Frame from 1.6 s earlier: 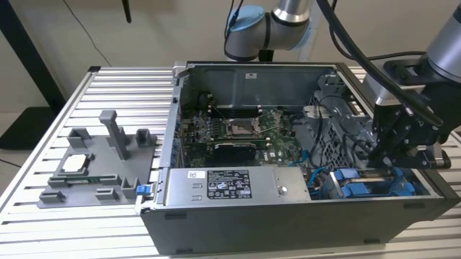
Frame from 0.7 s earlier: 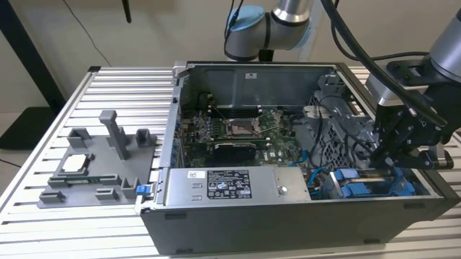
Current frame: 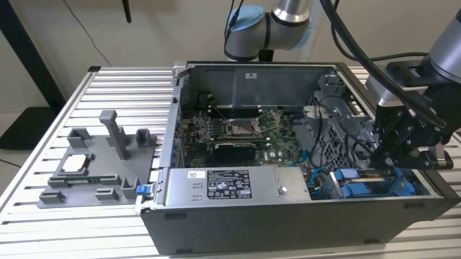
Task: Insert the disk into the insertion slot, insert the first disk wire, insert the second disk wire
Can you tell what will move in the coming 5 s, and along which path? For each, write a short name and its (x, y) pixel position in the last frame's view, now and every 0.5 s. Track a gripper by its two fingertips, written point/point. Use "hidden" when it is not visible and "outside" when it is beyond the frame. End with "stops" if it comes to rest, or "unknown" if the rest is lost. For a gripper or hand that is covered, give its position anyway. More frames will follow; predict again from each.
gripper: (378, 162)/(378, 162) (380, 163)/(380, 163) (382, 164)/(382, 164) (385, 165)/(385, 165) (385, 165)/(385, 165) (384, 165)/(384, 165) (383, 166)/(383, 166) (383, 166)/(383, 166) (382, 168)/(382, 168) (374, 142)/(400, 186) (381, 133)/(409, 177)

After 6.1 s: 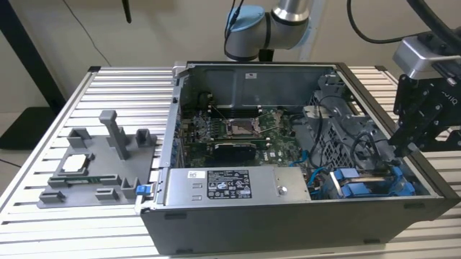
gripper: (389, 122)/(419, 166) (389, 121)/(420, 166) (392, 121)/(423, 166) (394, 121)/(426, 166) (397, 121)/(429, 166) (398, 121)/(430, 166) (396, 121)/(425, 166) (394, 121)/(421, 166) (394, 122)/(420, 167) (394, 123)/(420, 170) (396, 125)/(421, 173)

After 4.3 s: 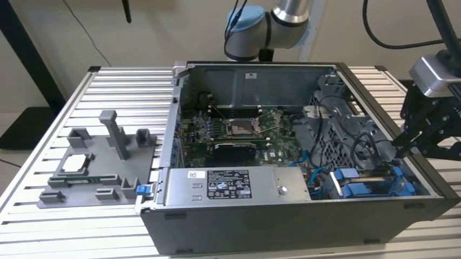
thin black disk cable: (370, 145) (370, 145) (370, 145) (370, 144) (370, 144) (370, 144) (370, 144) (369, 143) (367, 141) (365, 140) (364, 138)
gripper: (394, 123)/(419, 169) (395, 124)/(420, 172) (396, 125)/(420, 173) (394, 125)/(417, 172) (394, 124)/(416, 171) (394, 124)/(415, 171) (394, 123)/(416, 171) (399, 149)/(399, 149) (398, 147)/(398, 147) (396, 142)/(396, 142) (394, 138)/(394, 138)

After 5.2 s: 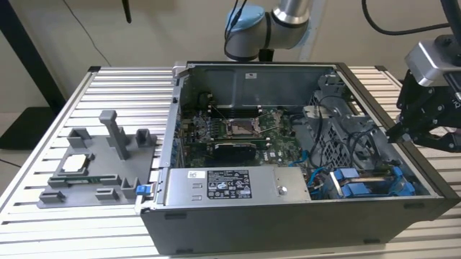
thin black disk cable: (363, 137) (361, 135) (359, 134) (356, 134) (353, 135) (352, 136) (351, 138) (351, 140) (350, 141) stops
gripper: (393, 137)/(393, 137) (391, 132)/(391, 132) (388, 129)/(388, 129) (381, 130)/(381, 130) (376, 134)/(376, 134) (375, 137)/(375, 137) (375, 141)/(375, 141) (375, 144)/(375, 144) (374, 147)/(374, 147) (374, 151)/(374, 151) (374, 154)/(374, 154)

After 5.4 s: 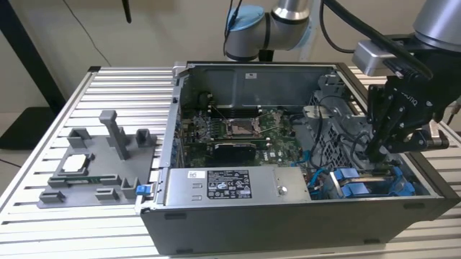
gripper: (373, 156)/(373, 156) (373, 158)/(373, 158) (373, 160)/(373, 160) (372, 162)/(372, 162) (372, 164)/(372, 164) (372, 166)/(372, 166) (372, 166)/(372, 166) (371, 165)/(371, 165) (366, 158)/(366, 158) (364, 157)/(364, 157) (367, 161)/(367, 161)

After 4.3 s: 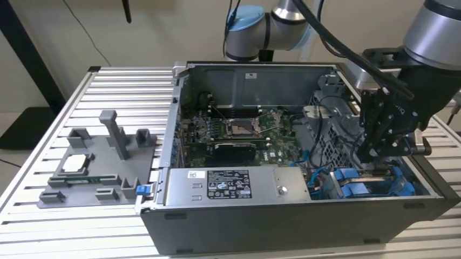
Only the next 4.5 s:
gripper: (365, 157)/(365, 157) (366, 160)/(366, 160) (369, 162)/(369, 162) (371, 163)/(371, 163) (372, 164)/(372, 164) (371, 165)/(371, 165) (371, 165)/(371, 165) (370, 165)/(370, 165) (369, 166)/(369, 166) (360, 142)/(387, 185)

